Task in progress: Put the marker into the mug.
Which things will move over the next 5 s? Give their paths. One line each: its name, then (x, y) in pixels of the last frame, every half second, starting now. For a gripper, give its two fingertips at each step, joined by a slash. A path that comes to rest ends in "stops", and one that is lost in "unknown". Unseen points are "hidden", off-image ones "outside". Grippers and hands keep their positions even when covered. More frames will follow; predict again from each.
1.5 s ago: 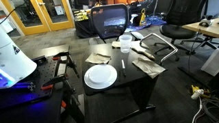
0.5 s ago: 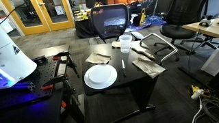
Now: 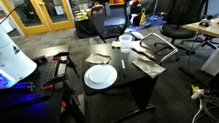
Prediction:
white marker with black cap: (124, 68) (124, 68) (124, 68) (124, 68) (124, 68) (124, 68) (124, 68) (124, 67) (123, 66) (124, 63) (131, 50)
gripper: (128, 16)/(110, 16) (122, 32)/(105, 30) (122, 33)/(104, 31) (126, 38)/(110, 38) (127, 48)/(112, 48) (130, 56)/(116, 56) (130, 59)/(116, 59) (127, 62)/(115, 61) (123, 63)/(119, 63) (125, 60)/(124, 60) (133, 48)/(131, 48)

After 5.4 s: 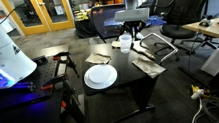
white marker with black cap: (133, 36) (134, 32) (135, 26) (133, 23) (130, 23) (127, 23) (125, 24) (124, 25) (123, 27) (124, 29) (124, 31)
gripper: (135, 37)/(133, 37) (136, 27)/(134, 28) (137, 19)/(135, 19) (135, 16)/(133, 16) (130, 15)/(128, 15) (127, 16)/(125, 16) (125, 17)/(123, 17) (123, 18)/(121, 18) (123, 20)/(121, 20) (124, 22)/(122, 23) (124, 25)/(123, 25)

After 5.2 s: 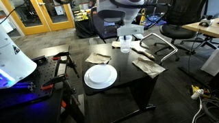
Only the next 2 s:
white marker with black cap: (125, 31) (125, 36) (126, 43) stops
gripper: (125, 26)/(123, 26) (125, 30)/(124, 30) (128, 31)/(123, 32) (132, 28)/(121, 29) (134, 22)/(122, 24)

